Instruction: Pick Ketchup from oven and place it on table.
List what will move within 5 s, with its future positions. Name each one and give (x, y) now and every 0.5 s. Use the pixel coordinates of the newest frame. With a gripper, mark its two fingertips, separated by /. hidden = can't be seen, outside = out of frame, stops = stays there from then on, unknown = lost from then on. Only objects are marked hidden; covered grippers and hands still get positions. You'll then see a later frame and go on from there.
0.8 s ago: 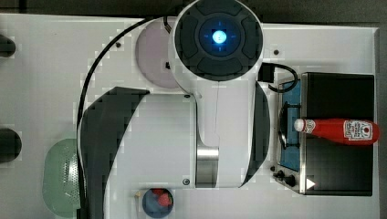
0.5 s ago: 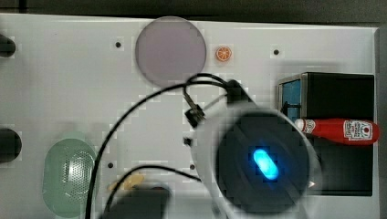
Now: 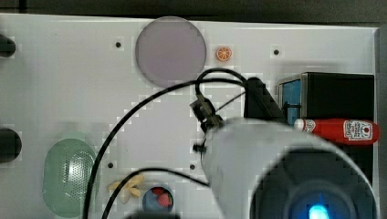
red ketchup bottle: (339, 131) (339, 131) (339, 131) (339, 131) (340, 128) (340, 128) (317, 118) hidden hidden hidden (192, 146)
gripper: (231, 152)/(206, 112) (300, 156)/(291, 117) (361, 152)/(363, 116) (360, 156)/(363, 123) (360, 150)/(363, 118) (357, 143)/(358, 120) (349, 143)/(348, 116) (267, 92)/(255, 65) (201, 113)/(186, 98) (217, 132)/(207, 119) (209, 123)/(193, 104)

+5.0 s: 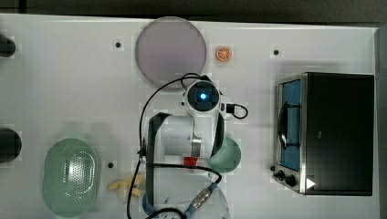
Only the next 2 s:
gripper: (208, 122)/(193, 103) (208, 86)/(186, 60) (236, 77)/(207, 36) (224, 121)/(199, 85) (222, 117)/(197, 82)

